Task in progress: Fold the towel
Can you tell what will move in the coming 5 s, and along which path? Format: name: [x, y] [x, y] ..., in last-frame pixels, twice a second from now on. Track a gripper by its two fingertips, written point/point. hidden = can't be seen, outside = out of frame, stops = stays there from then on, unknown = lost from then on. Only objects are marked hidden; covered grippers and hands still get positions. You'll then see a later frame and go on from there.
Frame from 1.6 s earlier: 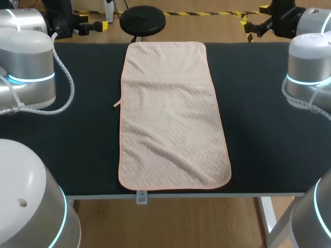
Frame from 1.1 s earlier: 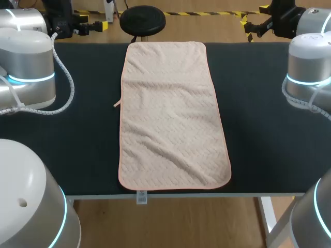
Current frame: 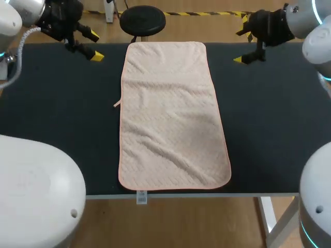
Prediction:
robot's left gripper: [100, 41]/[103, 57] [103, 43]/[101, 60] [109, 48]/[105, 65] [118, 61]/[116, 76] [121, 61]/[119, 75] [129, 69]/[127, 83] [132, 80]/[129, 94] [134, 85]/[131, 99] [134, 88]/[132, 102] [134, 91]/[132, 105] [135, 91]/[134, 105]
robot's right gripper: [234, 61]/[235, 37] [233, 60]/[230, 38] [226, 66]/[223, 45] [217, 81]/[214, 61] [215, 81]/[212, 62] [210, 91]/[207, 73] [207, 98]/[204, 81] [204, 99]/[201, 83] [204, 102]/[201, 86] [204, 104]/[201, 88] [203, 102]/[201, 91]

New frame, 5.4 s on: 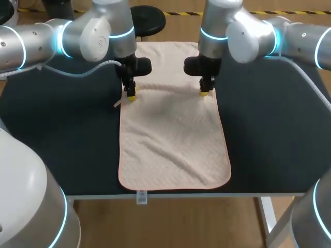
pink towel: [172, 118] [172, 117] [170, 112] [164, 94] [163, 51] [164, 27] [167, 27] [168, 58] [167, 83] [168, 86] [168, 83]
robot's left gripper: [135, 95]/[134, 101] [134, 93]/[134, 93] [131, 70]/[131, 70] [125, 36]/[125, 36] outside outside outside [127, 31]/[127, 31] [127, 62]/[127, 63] [134, 65]/[134, 65] [132, 63]/[133, 63]
robot's right gripper: [202, 97]/[202, 95] [201, 93]/[201, 92] [203, 75]/[203, 74] [202, 44]/[202, 43] outside outside outside [205, 29]/[205, 28] [204, 65]/[204, 65] [200, 71]/[200, 71] [201, 65]/[201, 65]

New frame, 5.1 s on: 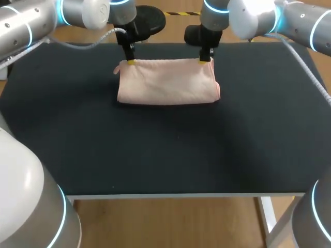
robot's left gripper: [132, 63]/[133, 63] [132, 58]/[133, 65] [124, 58]/[119, 72] [111, 66]/[107, 81] [108, 67]/[105, 83] stops
robot's right gripper: [201, 65]/[201, 65] [200, 66]/[201, 56] [202, 73]/[204, 55] [204, 77]/[206, 58] [205, 78]/[207, 60] [205, 77]/[207, 59] [205, 72]/[215, 58] [211, 76]/[225, 71] [207, 79]/[221, 85] [205, 80]/[217, 88] [200, 80]/[211, 88]

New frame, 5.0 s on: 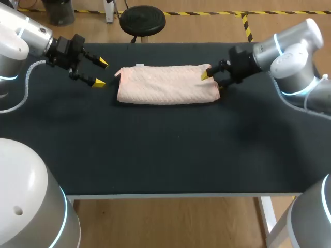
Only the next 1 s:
pink towel: [168, 85] [165, 83] [162, 81]
robot's right gripper: [200, 80]/[211, 88] [193, 81]/[201, 86] [186, 72]/[187, 72]

